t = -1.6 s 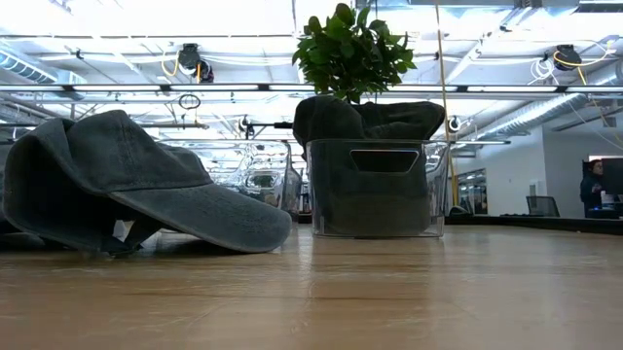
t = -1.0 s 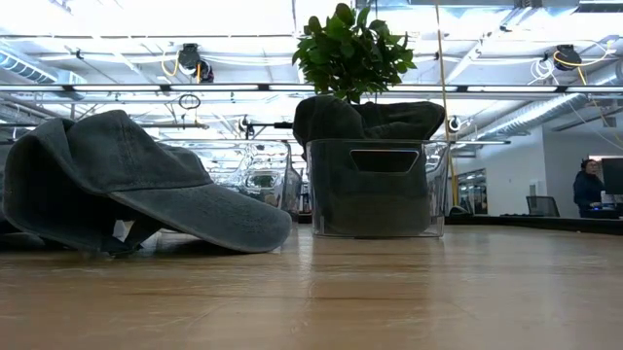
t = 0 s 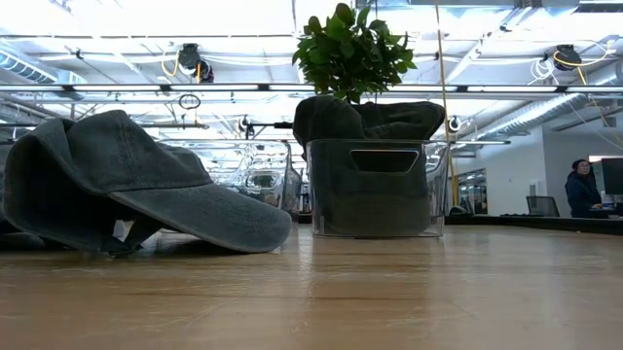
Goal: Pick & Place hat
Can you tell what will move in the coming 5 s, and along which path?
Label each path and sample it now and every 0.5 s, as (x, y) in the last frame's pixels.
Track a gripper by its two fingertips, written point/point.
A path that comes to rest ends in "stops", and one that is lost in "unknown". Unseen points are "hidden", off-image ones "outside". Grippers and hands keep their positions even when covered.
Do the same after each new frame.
gray baseball cap: hidden hidden hidden hidden (211, 3) (211, 6) (208, 17) (210, 21) stops
robot's right gripper: outside outside outside outside outside outside outside outside/(516, 48) outside/(529, 23) outside (607, 22)/(548, 68)

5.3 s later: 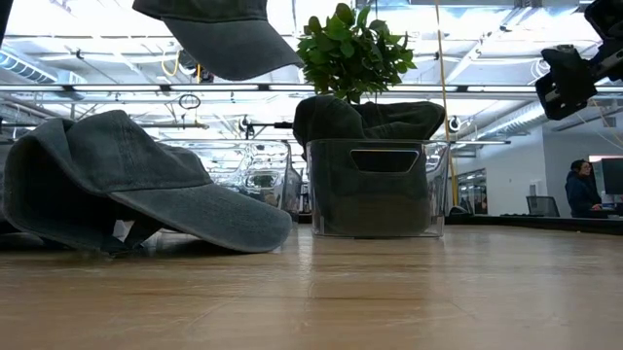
gray baseball cap: (214, 26) (213, 26) (237, 39) (253, 57) (252, 81) (247, 108) (244, 131) (244, 151) (246, 162) (251, 169) (251, 170)
robot's left gripper: outside outside outside outside (270, 18)/(269, 18) (258, 52)/(257, 52) (256, 88)/(255, 88) (250, 111)/(249, 111) (263, 121)/(260, 120) (270, 108)/(264, 106) (258, 87)/(262, 84)
robot's right gripper: (608, 35)/(548, 76) (602, 67)/(544, 97) (596, 48)/(539, 83) stops

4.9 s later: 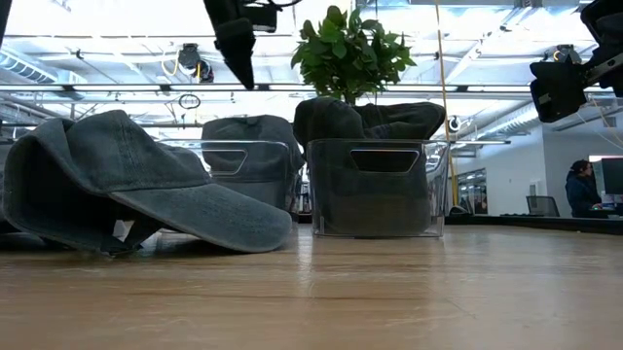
gray baseball cap: (251, 170) (250, 170) (250, 171) (248, 179) (246, 185) stops
robot's left gripper: (263, 86)/(265, 85) (264, 81)/(266, 78) (264, 129)/(264, 130) (260, 165)/(260, 165) (263, 181)/(263, 181) (259, 130)/(258, 132) (246, 81)/(248, 83) (221, 73)/(231, 67) (152, 49)/(174, 27) (83, 9)/outside outside

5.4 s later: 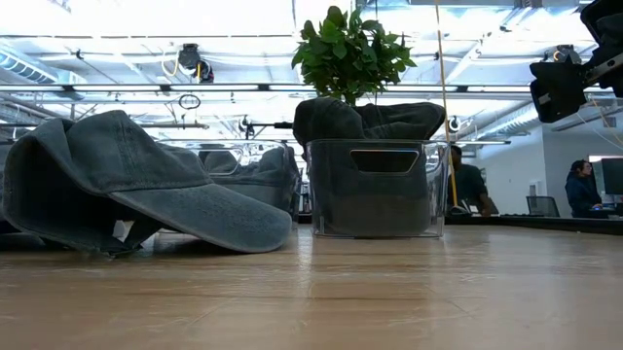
gray baseball cap: (132, 186) (132, 186) (132, 186) (133, 187) (130, 191) (117, 192) (107, 179) (80, 140) (56, 82) (65, 50) (88, 49)
robot's left gripper: outside outside (54, 64)/(133, 53) (75, 145)/(139, 135) (81, 166)/(135, 157) (103, 162)/(110, 161) (94, 138)/(101, 136) (118, 25)/(123, 21) outside outside outside

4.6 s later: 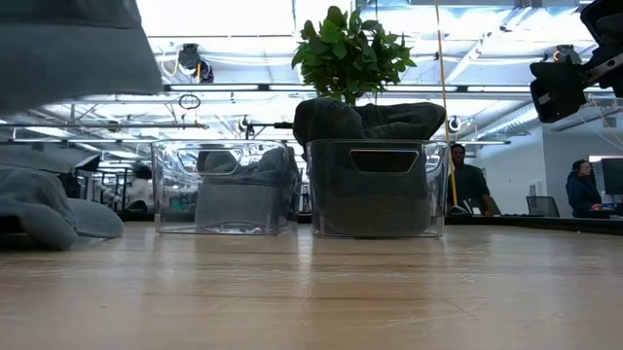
gray baseball cap: (68, 46) (93, 49) (127, 58) (194, 77) (230, 88) (220, 109) (230, 139) (236, 154) (237, 159) (238, 163) (239, 164)
robot's left gripper: outside outside outside (215, 19)/(213, 18) (237, 35)/(236, 35) (229, 54)/(228, 53) (239, 85)/(237, 85) (264, 104)/(262, 105) (264, 113)/(260, 115) (274, 92)/(261, 103) (265, 89)/(253, 101)

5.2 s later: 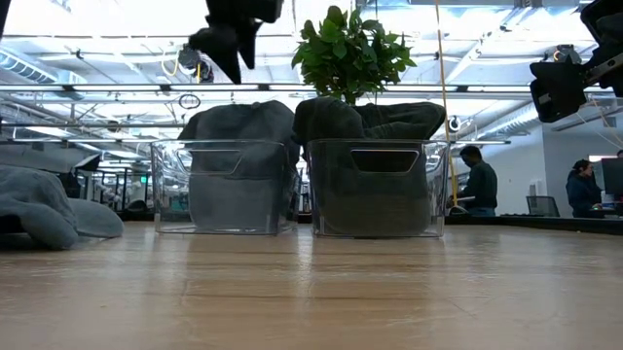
gray baseball cap: (239, 164) (239, 164) (240, 169) (241, 175) stops
robot's left gripper: (262, 73)/(251, 88) (260, 62)/(252, 71) (261, 103)/(259, 106) (256, 146)/(256, 146) (259, 159)/(259, 160) (254, 103)/(253, 105) (225, 75)/(225, 76) (200, 52)/(201, 51) (165, 29)/(180, 19) (33, 32)/(77, 32) outside/(42, 29)

